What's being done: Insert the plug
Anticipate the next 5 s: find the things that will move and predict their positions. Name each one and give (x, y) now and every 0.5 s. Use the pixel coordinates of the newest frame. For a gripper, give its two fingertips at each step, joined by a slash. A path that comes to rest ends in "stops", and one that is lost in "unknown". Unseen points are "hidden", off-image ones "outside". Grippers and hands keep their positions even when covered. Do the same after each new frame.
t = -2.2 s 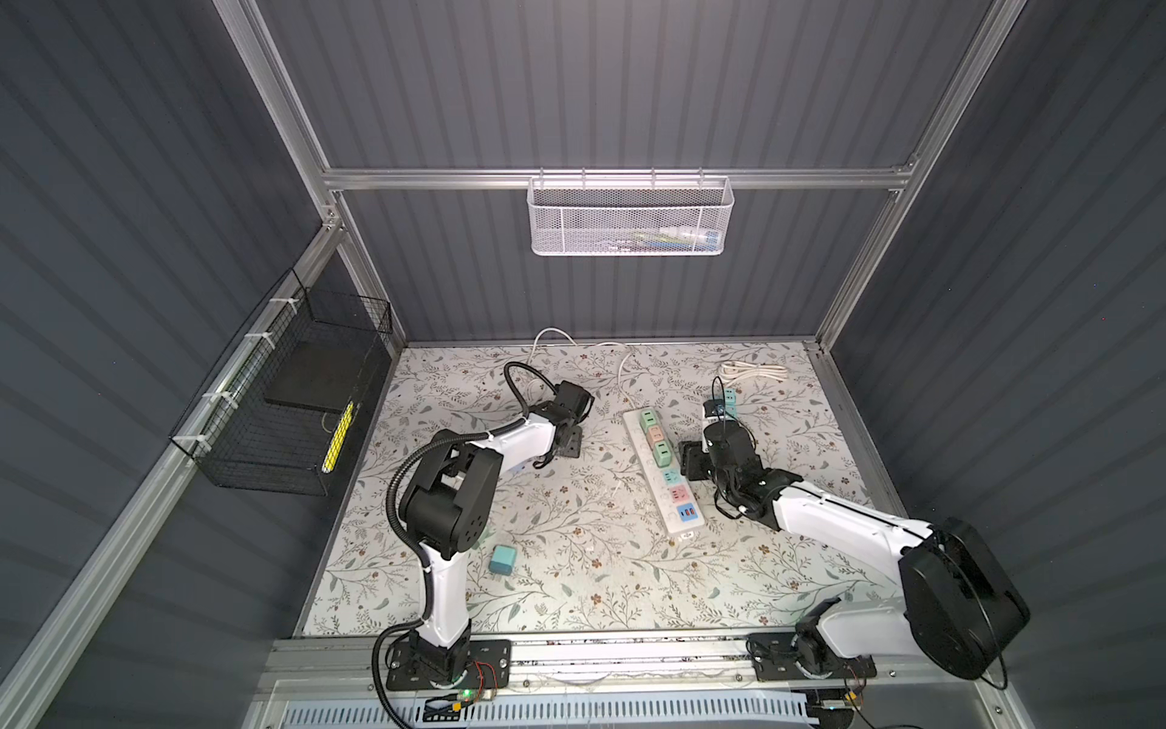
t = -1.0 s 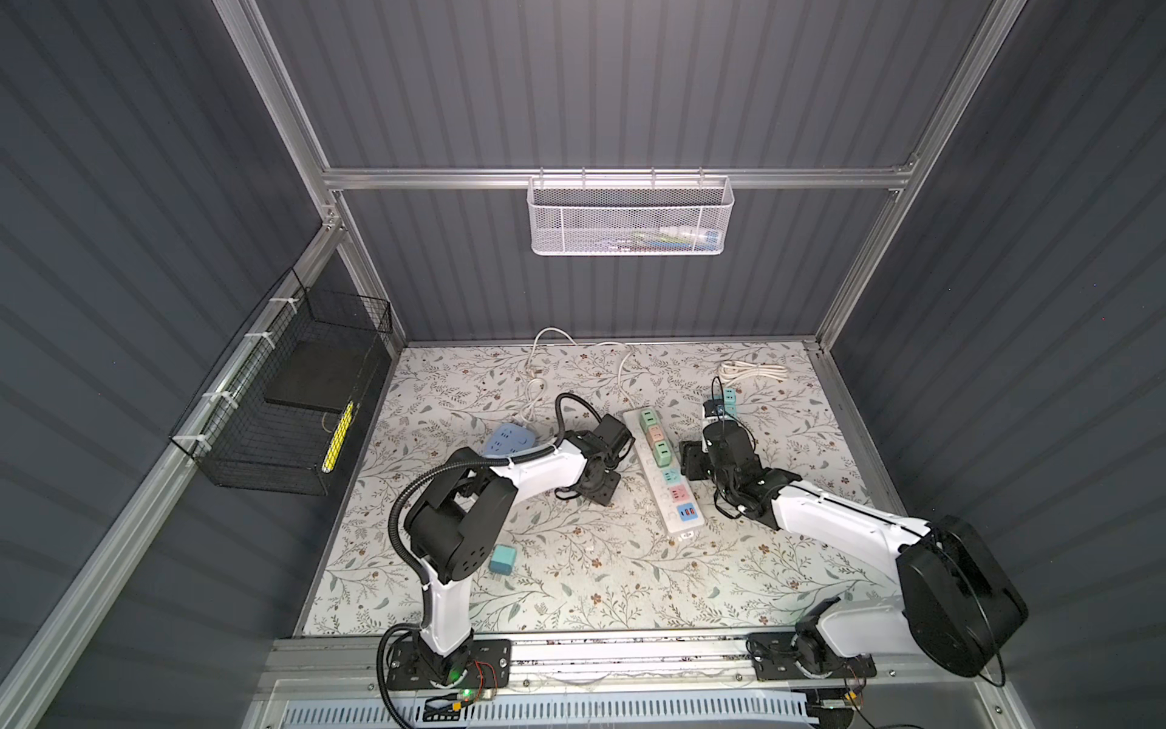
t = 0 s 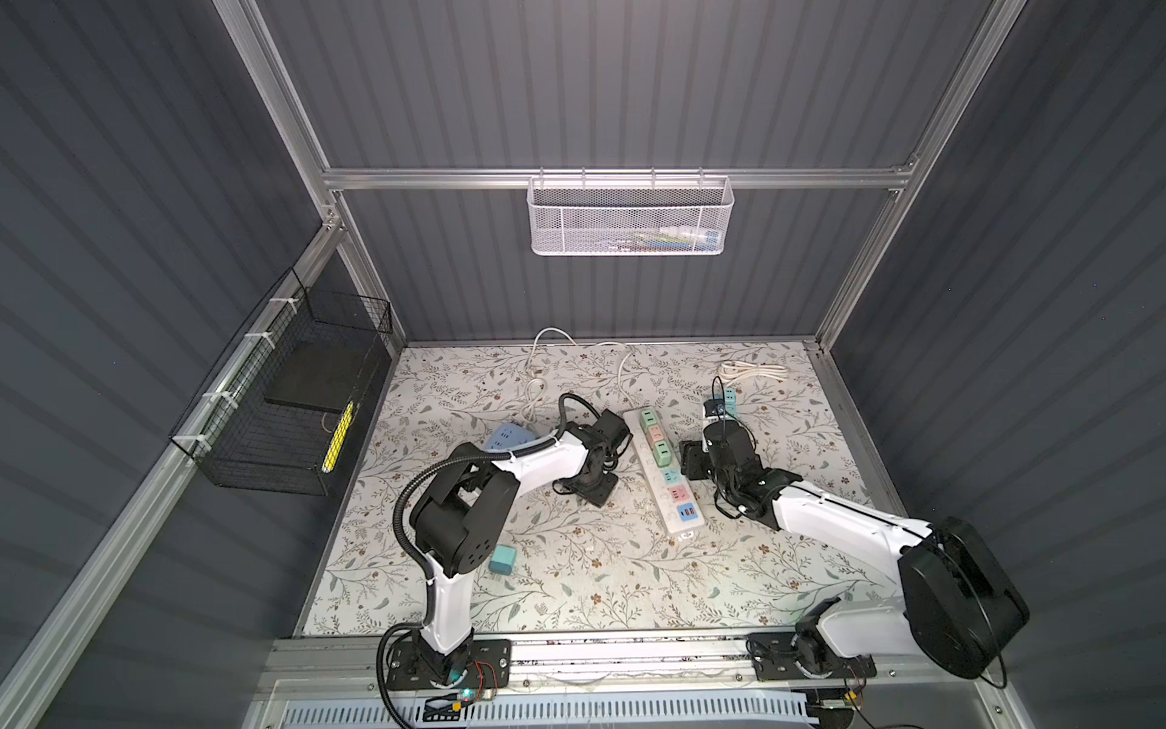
pink plug: hidden hidden (649, 474) (665, 481) (665, 481) (662, 477) (669, 474) (680, 473) (676, 471) (672, 470) hidden
left gripper: (587, 499)/(603, 507) (596, 501)/(610, 508) (641, 467)/(652, 483) (656, 474)/(665, 490) (656, 474)/(665, 490) (639, 464)/(658, 489) (591, 462)/(630, 482) (543, 472)/(596, 473) (534, 470)/(590, 468) stops
right gripper: (683, 445)/(685, 476) (681, 439)/(687, 474) (676, 450)/(694, 479) (663, 459)/(674, 487) (658, 465)/(669, 488) (658, 466)/(667, 486) (666, 465)/(675, 484) (677, 464)/(685, 484) (673, 462)/(682, 483) (668, 462)/(677, 484) (662, 464)/(670, 486)

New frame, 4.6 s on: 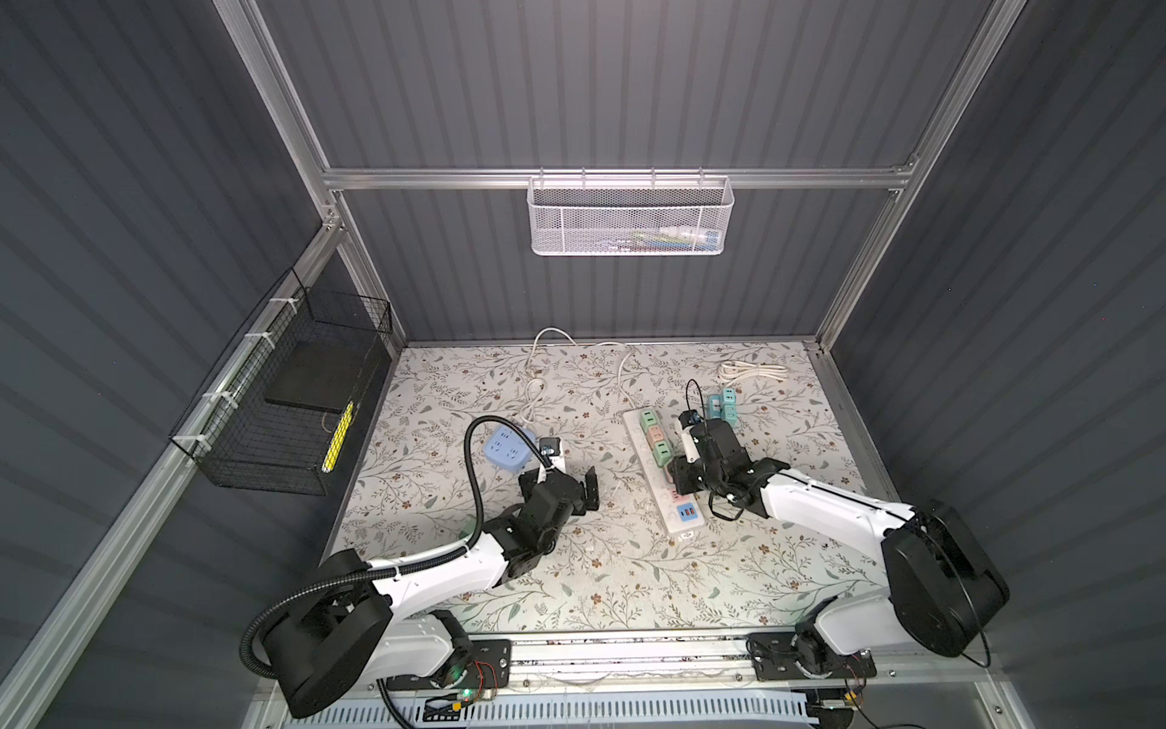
left gripper: (534, 470)/(592, 468) (532, 470)/(590, 468) (532, 470)/(590, 468) (528, 470)/(588, 467) (525, 470)/(586, 468) (513, 475)/(574, 471) (512, 492)/(563, 496) (518, 527)/(551, 542) (509, 556)/(542, 560) (511, 565)/(541, 564) (524, 559)/(548, 558)

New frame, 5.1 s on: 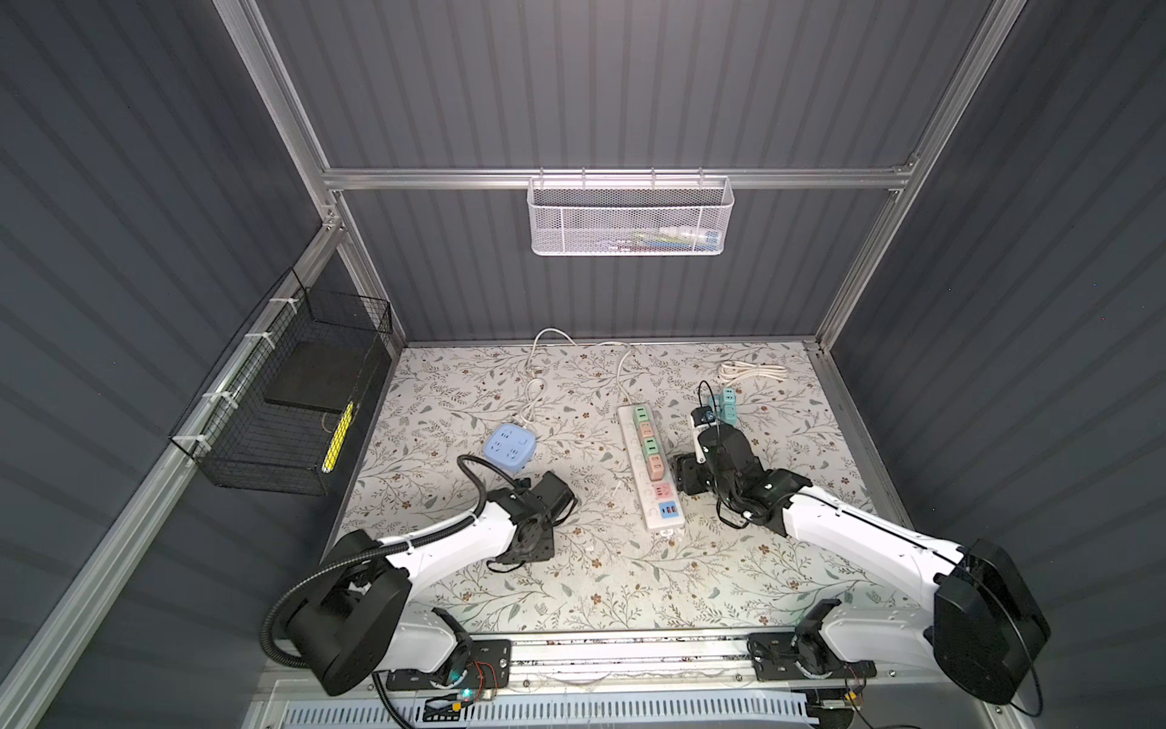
teal plug: hidden hidden hidden hidden (630, 459) (649, 472) (652, 474) (649, 471) (665, 474) (667, 479) hidden
left gripper: (528, 556)/(550, 556) (557, 539)/(578, 543) (572, 530)/(592, 535) (579, 518)/(599, 522) (615, 463)/(631, 473) (641, 464)/(655, 481) (643, 465)/(656, 483) (631, 455)/(654, 486) (554, 464)/(612, 466) (521, 488)/(581, 477) (516, 487)/(574, 475)
right gripper: (674, 457)/(683, 490) (674, 457)/(683, 490) (674, 457)/(683, 490) (673, 458)/(684, 490) (669, 459)/(687, 490) (659, 453)/(673, 484) (651, 458)/(663, 483) (649, 461)/(658, 480) (665, 465)/(672, 485) (665, 470)/(672, 492) (660, 477)/(667, 500)

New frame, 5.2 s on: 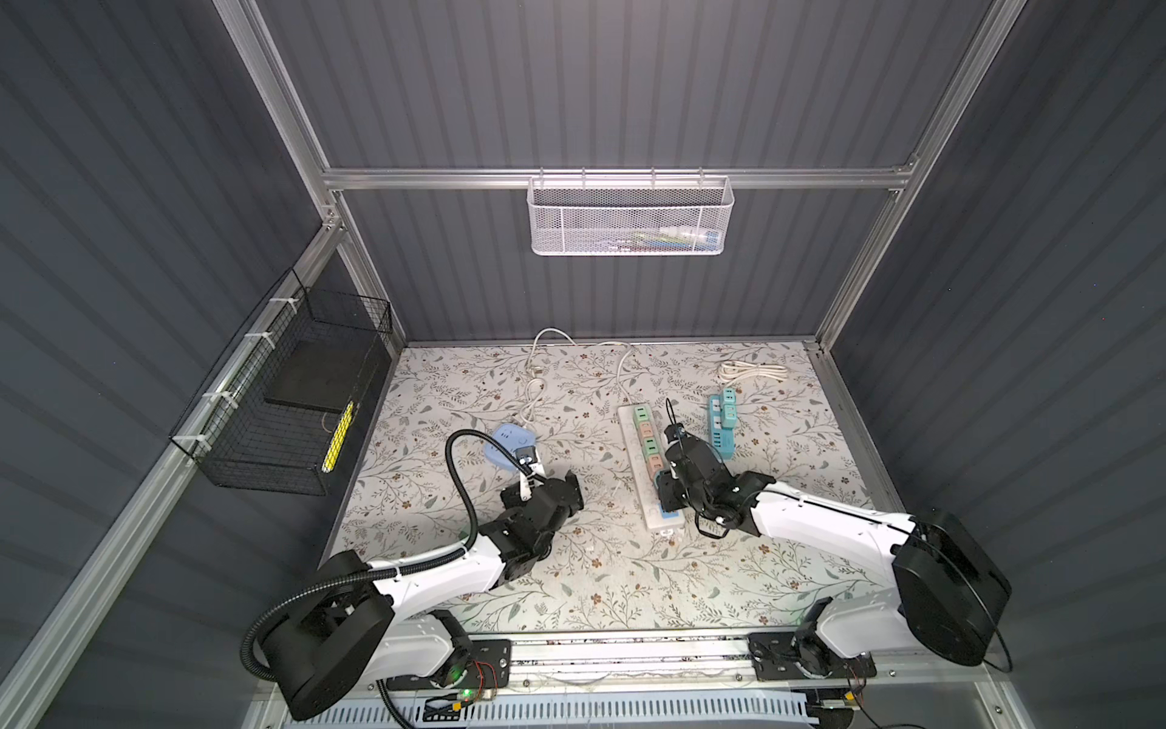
white power strip: (650, 468) (650, 468) (650, 468) (650, 466) (650, 463) (650, 463) (650, 463) (652, 457) (657, 442) (665, 423) (665, 423)
left gripper: (514, 487)/(572, 474) (512, 487)/(572, 472) (512, 487)/(572, 472) (510, 487)/(570, 472) (507, 487)/(567, 472) (508, 487)/(568, 472) (510, 487)/(570, 474) (507, 484)/(568, 472) (500, 474)/(562, 459) (494, 456)/(554, 439) (500, 412)/(531, 414)
right gripper: (658, 479)/(665, 503) (650, 485)/(658, 508) (647, 485)/(654, 508) (650, 471)/(658, 498) (656, 450)/(663, 481) (654, 463)/(661, 496) (634, 487)/(643, 519) (638, 486)/(646, 518) (646, 465)/(654, 496) (654, 440)/(661, 469) (649, 426)/(659, 457)

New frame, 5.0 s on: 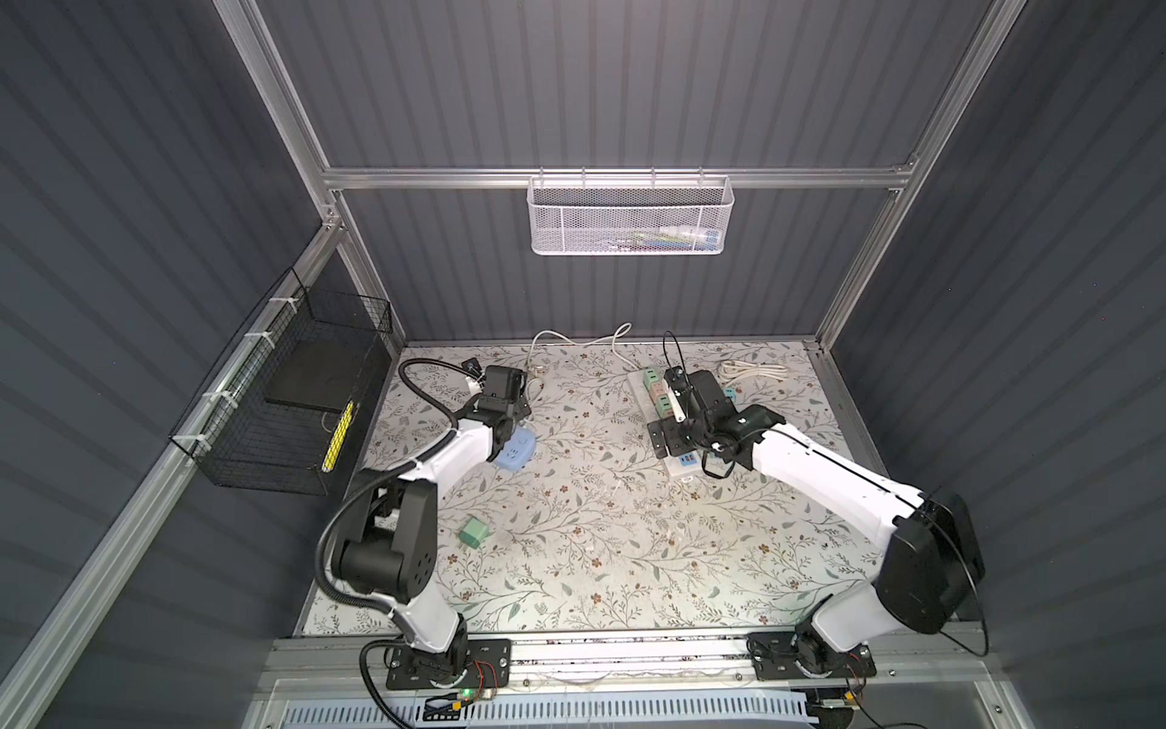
blue square socket block: (510, 447) (510, 447) (538, 468) (590, 489) (597, 494) (594, 491) (589, 487) stops
left gripper: (499, 412)/(530, 414) (512, 416)/(539, 414) (543, 440)/(568, 439) (595, 460)/(619, 462) (585, 465)/(611, 467) (489, 481)/(518, 473) (479, 501)/(510, 490) (481, 518)/(513, 505) (489, 533)/(517, 521) (508, 539)/(529, 532) (537, 534)/(558, 534)
right gripper: (649, 425)/(658, 456) (661, 452)/(670, 483) (663, 451)/(672, 482) (665, 448)/(674, 481) (662, 453)/(670, 486) (614, 507)/(628, 536) (592, 494)/(606, 524) (594, 479)/(608, 510) (617, 468)/(629, 499) (621, 465)/(632, 497) (628, 461)/(639, 494)

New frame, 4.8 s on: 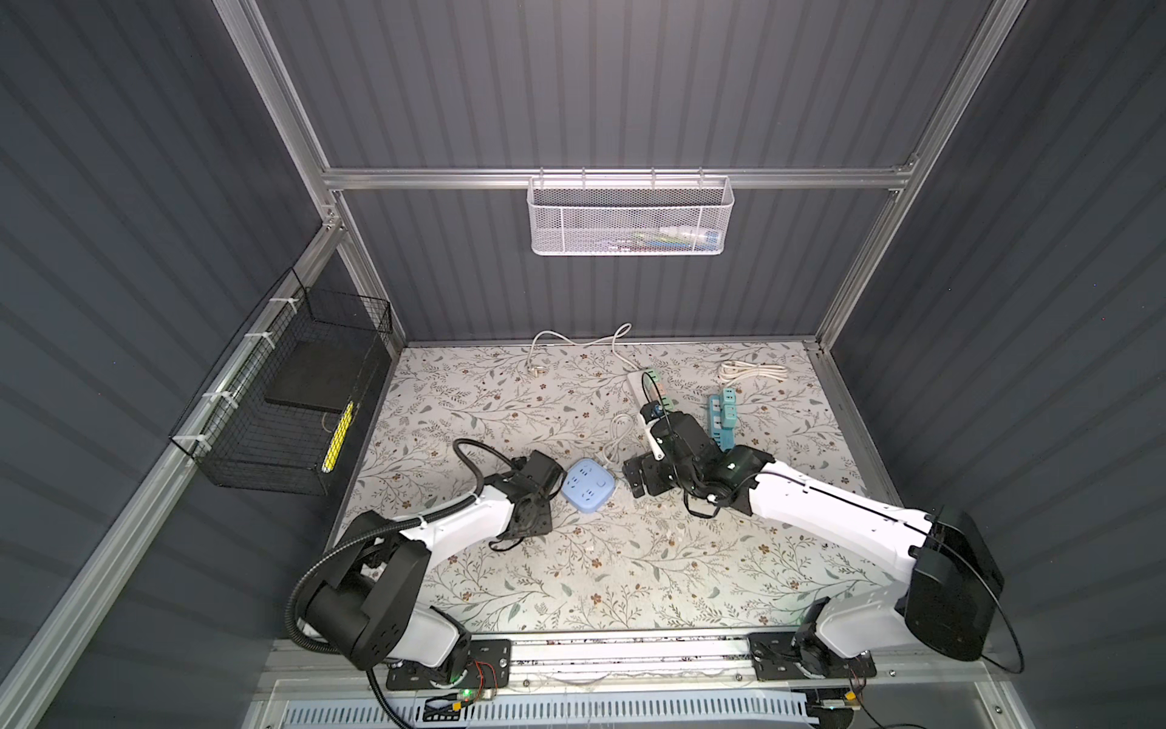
green plug: hidden hidden hidden hidden hidden hidden (632, 474) (631, 471) (615, 476) (603, 480) (598, 479)
left gripper: (528, 534)/(548, 532) (556, 534)/(576, 538) (555, 536)/(573, 541) (562, 516)/(578, 522) (581, 490)/(596, 498) (602, 478)/(617, 491) (623, 467)/(638, 483) (607, 450)/(641, 485) (508, 476)/(564, 474) (467, 496)/(533, 477) (470, 499)/(537, 481)
right gripper: (625, 463)/(636, 496) (634, 457)/(645, 490) (635, 460)/(647, 491) (643, 457)/(657, 487) (645, 454)/(660, 482) (639, 455)/(652, 481) (632, 456)/(643, 479) (629, 460)/(638, 478) (612, 469)/(623, 486) (599, 473)/(610, 491) (594, 472)/(605, 490)

